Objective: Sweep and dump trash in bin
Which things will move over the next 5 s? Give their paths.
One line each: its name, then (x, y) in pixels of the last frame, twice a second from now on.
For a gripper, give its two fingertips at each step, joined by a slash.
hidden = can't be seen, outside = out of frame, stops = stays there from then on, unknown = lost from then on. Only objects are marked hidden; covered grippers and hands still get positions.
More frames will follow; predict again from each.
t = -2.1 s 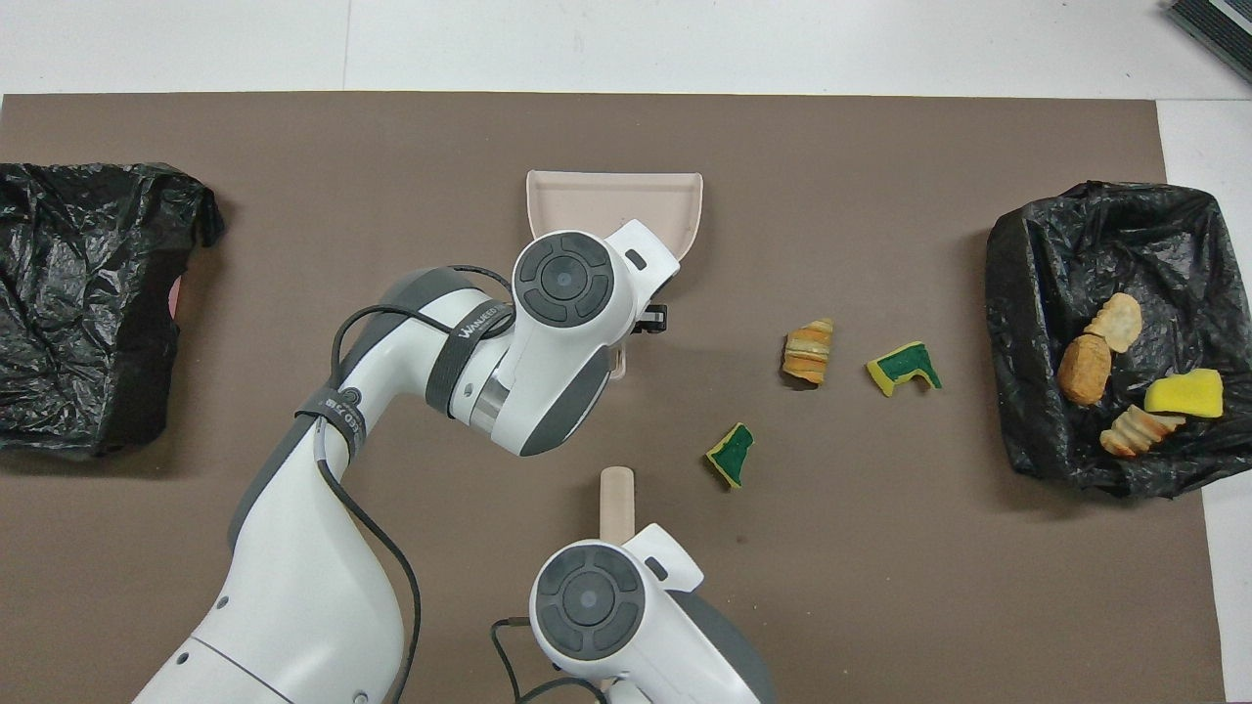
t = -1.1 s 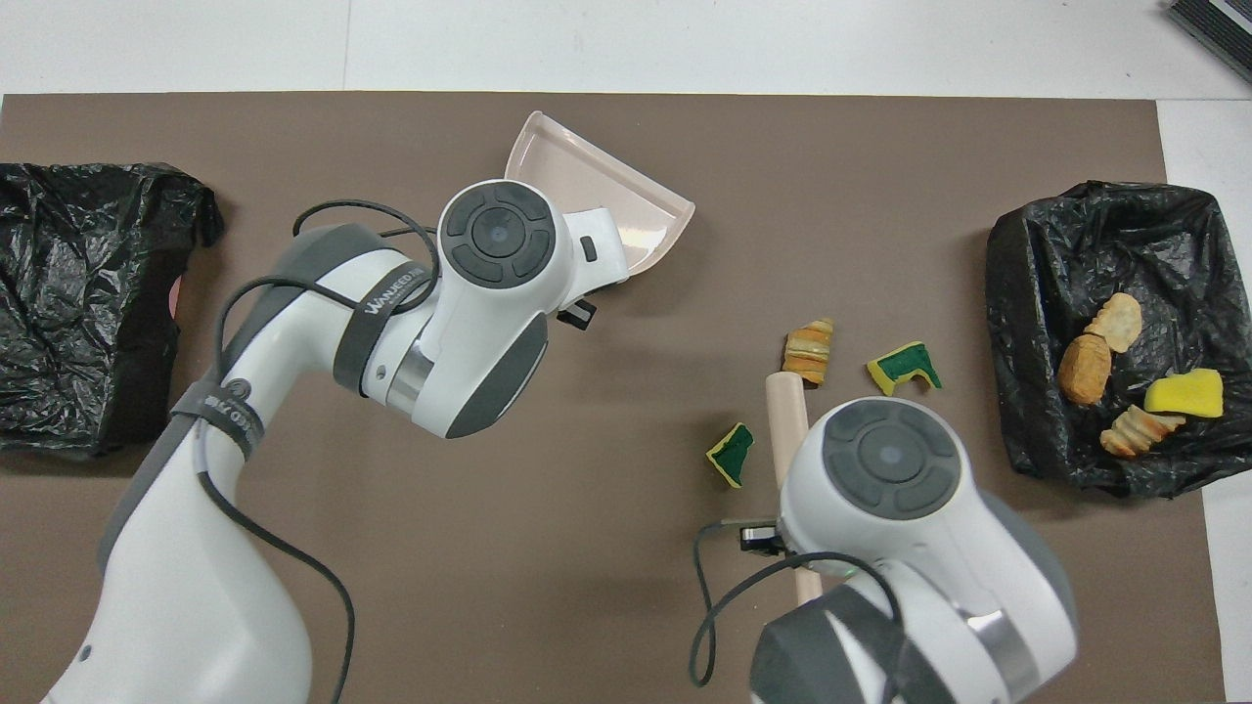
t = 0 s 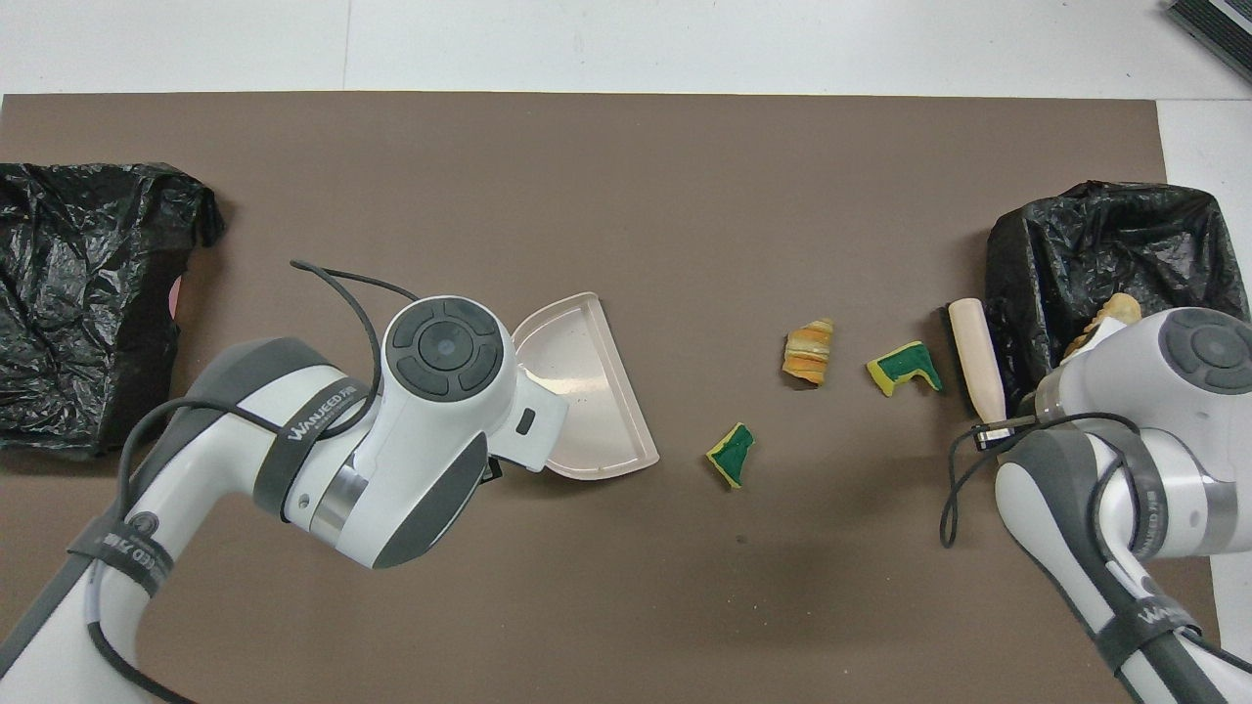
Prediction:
beige dustpan: (563, 393) (579, 432) (579, 432) (577, 432) (571, 431) (554, 420) (536, 411) (532, 409) (520, 404) (472, 377) (351, 319)
beige hand brush: (986, 397) (929, 401) (835, 411) (702, 448) (657, 452) (721, 409) (717, 382) (650, 408) (625, 441) (668, 439) (672, 470)
striped croissant piece: (808, 352) (805, 351) (760, 341) (655, 336) (651, 334) (651, 334) (645, 339) (599, 376) (547, 415) (511, 397) (397, 344)
larger green-yellow sponge scrap: (904, 368) (872, 368) (780, 379) (646, 417) (591, 423) (574, 412) (556, 401) (533, 403) (502, 404) (463, 379) (347, 319)
smaller green-yellow sponge scrap: (730, 454) (730, 454) (724, 456) (687, 471) (640, 490) (634, 468) (618, 454) (596, 459) (559, 466) (505, 445) (386, 395)
robot's left gripper: (472, 437)/(464, 413) (493, 483)/(483, 459) (493, 489)/(482, 465) (491, 488)/(480, 464) (489, 486)/(479, 463) (468, 475)/(457, 452) (451, 465)/(439, 443) (451, 466)/(439, 444) (443, 460)/(433, 437) (388, 418)/(383, 393) (239, 346)/(234, 319)
robot's right gripper: (1011, 441)/(991, 444) (962, 441)/(942, 446) (863, 452)/(844, 456) (733, 493)/(715, 499) (681, 510)/(662, 516) (757, 466)/(737, 472) (759, 417)/(741, 425) (690, 442)/(673, 451) (658, 509)/(640, 520) (720, 485)/(701, 495) (705, 528)/(683, 534)

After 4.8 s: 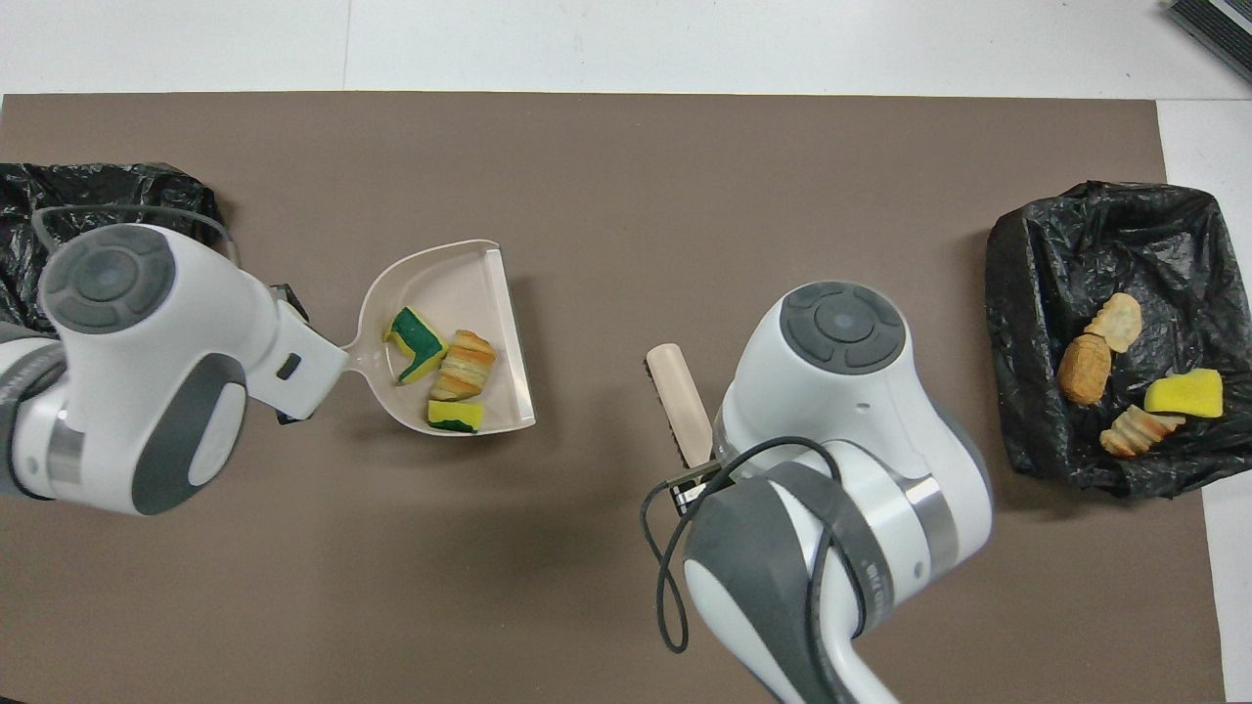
beige dustpan: (423, 342) (237, 298) (35, 293) (9, 287) hidden hidden hidden hidden hidden (118, 232) (275, 214)
beige hand brush: (696, 438) (640, 514) (598, 574) stops
striped croissant piece: (464, 366) (284, 324) (69, 320) (17, 314) (55, 351) (64, 358) stops
larger green-yellow sponge scrap: (415, 344) (232, 295) (22, 286) hidden hidden hidden (6, 282) (6, 282) (6, 282) (6, 282) hidden
smaller green-yellow sponge scrap: (456, 415) (270, 377) (61, 374) hidden (4, 387) (5, 378) stops
robot's left gripper: (320, 377)/(314, 351) (92, 328)/(87, 299) outside outside outside outside outside outside outside outside (182, 276)/(161, 253)
robot's right gripper: (739, 501)/(718, 509) (660, 572)/(638, 576) (609, 622)/(588, 624) (634, 608)/(565, 610) (706, 538)/(618, 548) (875, 419)/(787, 457) (1044, 359)/(950, 394) (1172, 351)/(1072, 367) (1193, 345)/(1086, 350) stops

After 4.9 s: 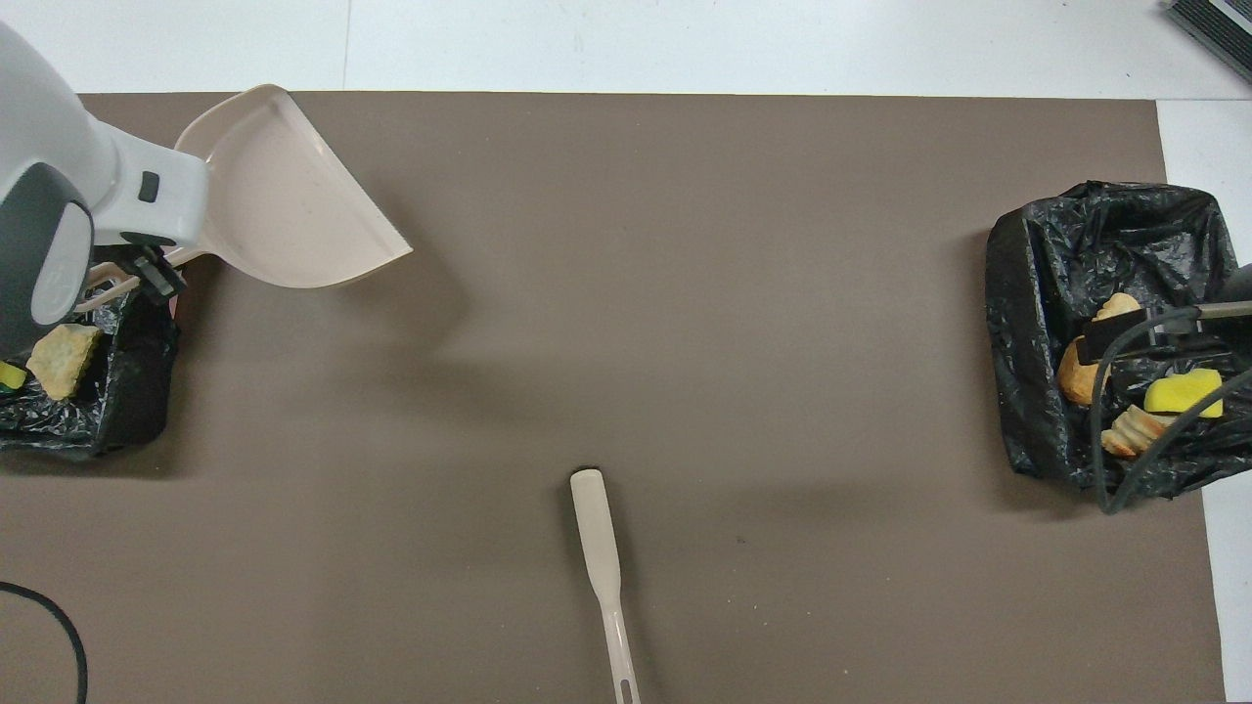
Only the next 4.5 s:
beige dustpan: (258, 211) (423, 235) (518, 246) (563, 266) (581, 289) stops
robot's left gripper: (157, 274)/(136, 250) (379, 322)/(355, 307) (514, 325)/(488, 322) (568, 333)/(543, 334) (583, 360)/(559, 359) (597, 356)/(535, 355) (478, 317)/(396, 314) (247, 311)/(143, 299) (125, 317)/(8, 305) (127, 347)/(11, 334)

